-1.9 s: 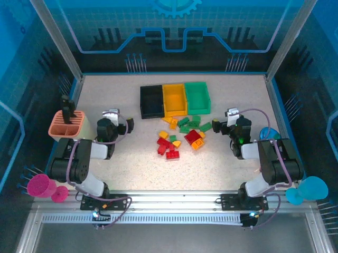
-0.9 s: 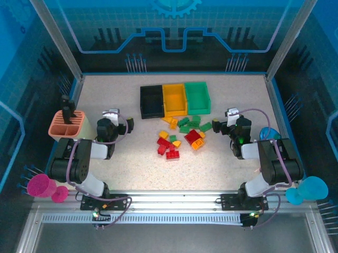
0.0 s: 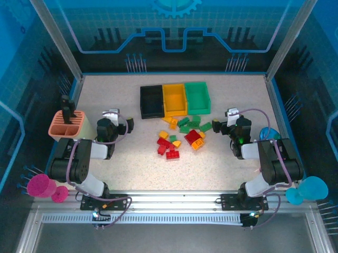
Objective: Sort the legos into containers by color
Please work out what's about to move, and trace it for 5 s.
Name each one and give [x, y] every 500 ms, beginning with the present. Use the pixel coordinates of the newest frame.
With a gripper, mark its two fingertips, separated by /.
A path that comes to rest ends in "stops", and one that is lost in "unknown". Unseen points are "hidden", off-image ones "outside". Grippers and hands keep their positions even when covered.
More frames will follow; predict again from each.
long green lego brick: [205, 127] [205, 127] [205, 127] [205, 127] [206, 127] [206, 127] [208, 128] [203, 108] [200, 100] [197, 98] [196, 98]
robot's left gripper: [113, 118]/[130, 118] [110, 99]/[128, 95] [136, 124]/[154, 125] [140, 128]/[157, 128] [140, 130]/[157, 130] [139, 131]/[155, 131] [138, 131]/[155, 131] [139, 129]/[155, 129] [145, 132]/[161, 133] [152, 133]/[167, 136] [161, 135]/[174, 138]
robot's right gripper: [216, 119]/[233, 116] [225, 107]/[244, 108] [211, 121]/[228, 127] [206, 123]/[218, 131] [205, 124]/[213, 130] [204, 125]/[211, 130] [206, 128]/[210, 130] [205, 105]/[209, 107] [201, 92]/[205, 93] [197, 91]/[208, 94] [197, 95]/[211, 98]

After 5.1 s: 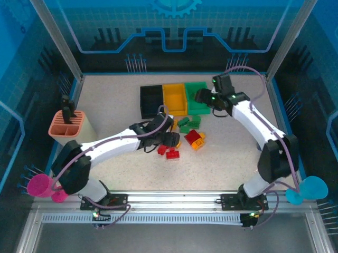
robot's left gripper: [163, 136]/[176, 139] [169, 137]/[180, 140] [168, 136]/[177, 138] [169, 136]/[178, 137] [169, 135]/[179, 137] [167, 136]/[177, 138] [173, 136]/[177, 137] [188, 105]/[193, 106] [191, 95]/[196, 96] [184, 92]/[200, 95] [164, 100]/[178, 103]
robot's right gripper: [198, 98]/[210, 102] [201, 105]/[213, 109] [201, 111]/[212, 115] [203, 112]/[214, 115] [204, 114]/[215, 118] [204, 115]/[215, 119] [207, 118]/[217, 121] [213, 118]/[223, 123] [214, 120]/[224, 125] [210, 121]/[222, 125] [191, 118]/[201, 119]

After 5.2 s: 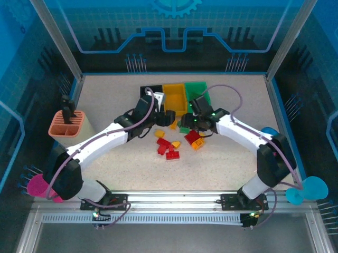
narrow green lego brick: [183, 122] [183, 122] [183, 122] [183, 122] [183, 122] [184, 124] [184, 125] hidden hidden [196, 99] [194, 97]
robot's left gripper: [158, 111]/[172, 114] [148, 123]/[162, 124] [145, 125]/[159, 125] [144, 125]/[158, 125] [144, 125]/[157, 126] [143, 125]/[157, 125] [143, 125]/[157, 125] [143, 124]/[157, 125] [143, 125]/[156, 125] [149, 130]/[162, 132] [163, 131]/[177, 134]
robot's right gripper: [184, 122]/[194, 124] [181, 119]/[187, 122] [181, 120]/[187, 123] [180, 121]/[186, 124] [180, 121]/[186, 124] [180, 122]/[187, 125] [181, 123]/[187, 126] [183, 125]/[189, 127] [189, 108]/[196, 111] [194, 91]/[203, 94] [196, 97]/[208, 101]

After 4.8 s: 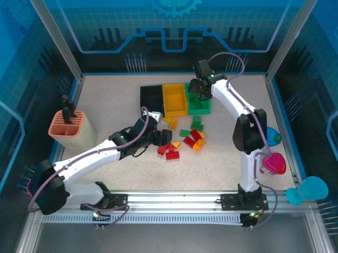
green lego brick: [185, 133] hidden hidden hidden hidden hidden hidden hidden hidden [199, 95] [199, 95]
robot's left gripper: [156, 131]/[169, 134] [171, 132]/[184, 135] [176, 134]/[189, 138] [179, 133]/[191, 137] [178, 133]/[189, 137] [179, 133]/[187, 135] [182, 121]/[189, 124] [187, 104]/[194, 106] [193, 99]/[201, 101] [187, 97]/[204, 100] [173, 94]/[191, 97]
robot's right gripper: [193, 90]/[205, 93] [196, 104]/[208, 107] [197, 110]/[209, 114] [199, 111]/[211, 115] [200, 113]/[211, 116] [200, 113]/[212, 117] [204, 115]/[215, 120] [210, 123]/[221, 127] [212, 125]/[223, 129] [212, 124]/[223, 129] [208, 125]/[219, 129]

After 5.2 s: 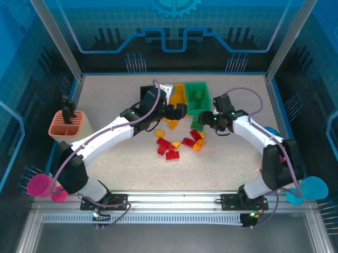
long green lego brick: [197, 127] [197, 127] [197, 127] [197, 127] [197, 124] [196, 116] [196, 101] [198, 104] hidden hidden hidden
robot's left gripper: [167, 103]/[184, 107] [154, 114]/[171, 117] [152, 115]/[169, 118] [151, 116]/[168, 119] [151, 115]/[167, 118] [148, 116]/[164, 119] [146, 117]/[162, 120] [144, 118]/[160, 120] [144, 119]/[160, 122] [144, 121]/[160, 124] [143, 123]/[159, 126]
robot's right gripper: [201, 120]/[213, 124] [194, 124]/[207, 128] [191, 125]/[204, 129] [191, 127]/[204, 130] [192, 127]/[203, 130] [192, 117]/[203, 119] [192, 97]/[202, 99] [192, 97]/[205, 99] [192, 111]/[207, 112] [191, 120]/[203, 121] [192, 120]/[200, 121]

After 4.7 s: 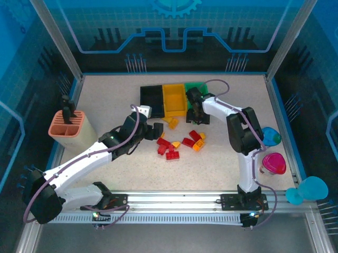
rounded green lego brick: [196, 120] [197, 119] [196, 103] hidden hidden [199, 101] [199, 101] [199, 101] [199, 101] [199, 101] hidden
robot's left gripper: [144, 122]/[160, 125] [143, 123]/[159, 126] [143, 123]/[159, 125] [141, 124]/[157, 126] [143, 127]/[159, 129] [151, 131]/[166, 135] [152, 131]/[166, 134] [157, 133]/[163, 134] [162, 119]/[169, 120] [171, 103]/[177, 104] [165, 95]/[180, 97]
robot's right gripper: [191, 121]/[203, 122] [192, 120]/[199, 121] [192, 103]/[199, 103] [191, 93]/[203, 94] [195, 98]/[208, 100] [194, 109]/[205, 111] [196, 114]/[207, 116] [198, 114]/[209, 117] [198, 115]/[209, 118] stops

